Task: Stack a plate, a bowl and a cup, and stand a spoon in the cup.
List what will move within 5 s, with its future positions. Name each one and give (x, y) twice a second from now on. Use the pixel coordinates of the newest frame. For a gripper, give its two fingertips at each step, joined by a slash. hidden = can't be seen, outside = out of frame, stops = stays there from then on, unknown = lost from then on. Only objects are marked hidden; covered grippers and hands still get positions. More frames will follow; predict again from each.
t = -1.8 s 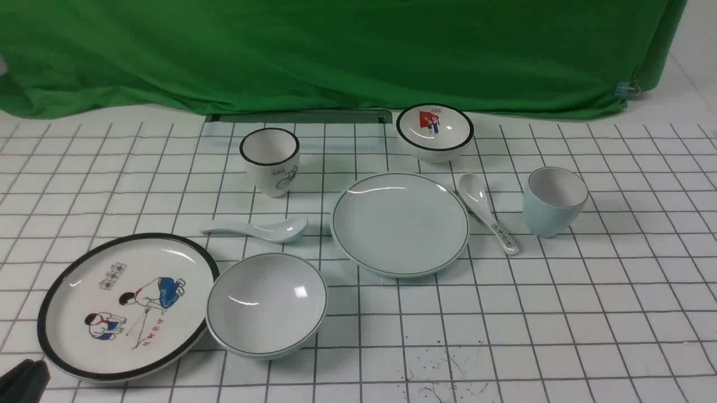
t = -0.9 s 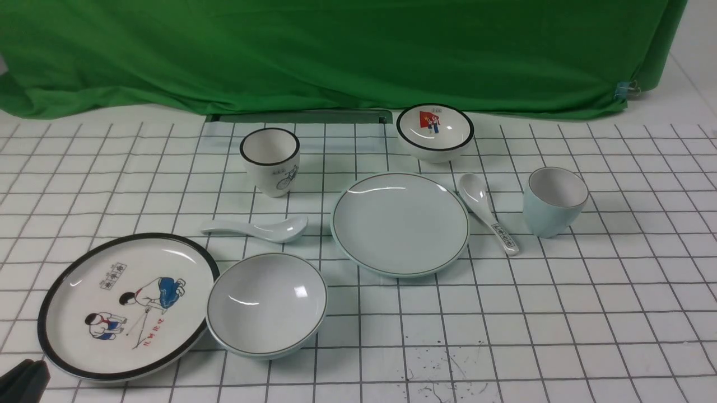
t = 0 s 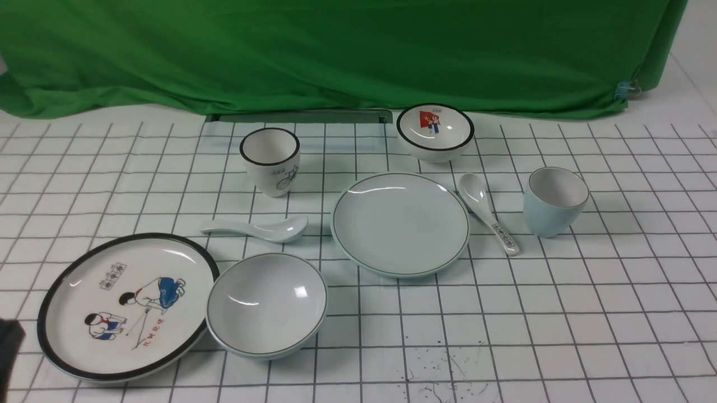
pale blue bowl: (267, 306) (267, 306) (267, 306) (268, 306) (273, 307) (284, 310) (298, 311) (333, 261) (393, 191) (394, 201) (394, 206)
robot's left gripper: (10, 340)/(12, 340) outside outside (186, 265)/(188, 265) (204, 287)/(241, 297) (249, 291)/(262, 294) (248, 286)/(272, 294) (294, 242)/(297, 243) (359, 173)/(361, 173) (355, 190)/(368, 193) (331, 130)/(371, 141)
robot's right gripper: outside outside outside (617, 317)/(618, 316) (571, 324)/(572, 323) (570, 322)/(571, 321) (569, 322)/(570, 321) (567, 321)/(568, 320) (565, 320)/(566, 318) (566, 321)/(568, 320) (605, 181)/(636, 175)

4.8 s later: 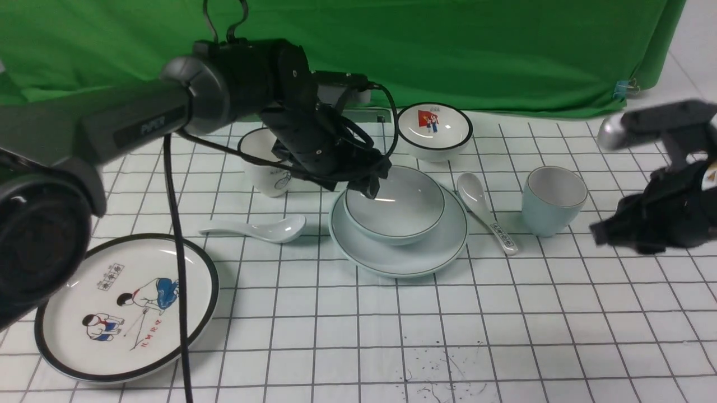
pale blue cup: (555, 201) (554, 187) (554, 172) (456, 159) (392, 195) stops
robot's left gripper: (344, 189)/(378, 197) (294, 56)/(329, 65) (214, 203)/(240, 214) (218, 213)/(243, 224) (218, 216)/(245, 227) (220, 210)/(247, 218) (227, 231)/(251, 235) (247, 210)/(259, 215) (255, 224)/(255, 224) (275, 227)/(275, 227) (298, 235)/(299, 235)
robot's right gripper: (601, 247)/(615, 243) (558, 180)/(590, 173) (562, 179)/(568, 177) (423, 139)/(429, 136) (404, 181)/(409, 178) (396, 172)/(419, 158) (471, 89)/(487, 79) (554, 253)/(556, 251) (544, 244)/(545, 244) (542, 239)/(543, 238) (541, 237)/(542, 236)

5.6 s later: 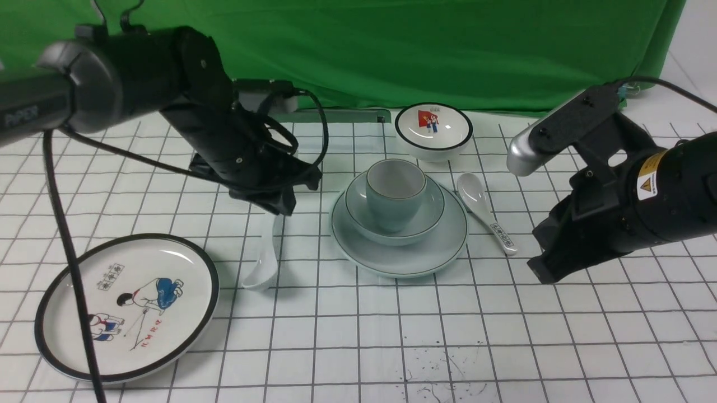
plain white ceramic spoon: (264, 254) (263, 255) (248, 256) (350, 119) (388, 110) (401, 138) (408, 153) (409, 161) stops
robot's left gripper: (284, 211)/(292, 212) (256, 231)/(293, 237) (267, 234)/(275, 236) (366, 56)/(376, 58) (408, 94)/(417, 98) (425, 109)/(434, 112) (423, 130)/(442, 138) (433, 80)/(460, 95) (226, 25)/(226, 25) (105, 221)/(105, 222) (99, 224)/(100, 224)
robot's right gripper: (539, 234)/(540, 233) (539, 236)/(540, 235) (538, 236)/(540, 235) (536, 231)/(538, 229) (535, 231)/(538, 229) (535, 231)/(538, 228) (535, 231)/(539, 228) (571, 245)/(572, 244) outside (677, 345)/(681, 342) outside/(666, 402)

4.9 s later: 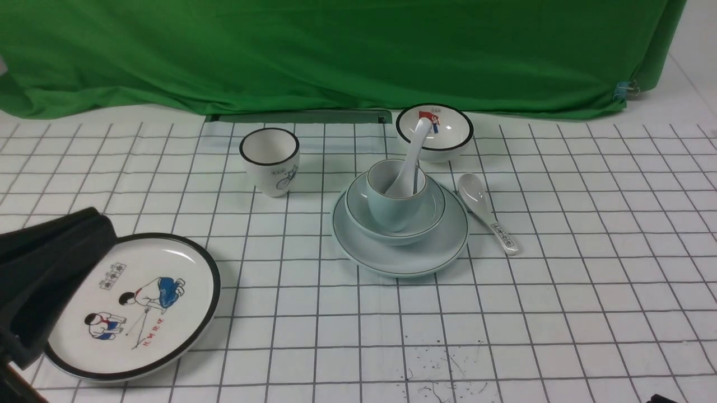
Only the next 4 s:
robot's left gripper: (101, 227)/(102, 227) (101, 226)/(101, 226) (101, 226)/(101, 226) (101, 227)/(102, 227) (7, 253)/(8, 253) (19, 370)/(20, 371) stops

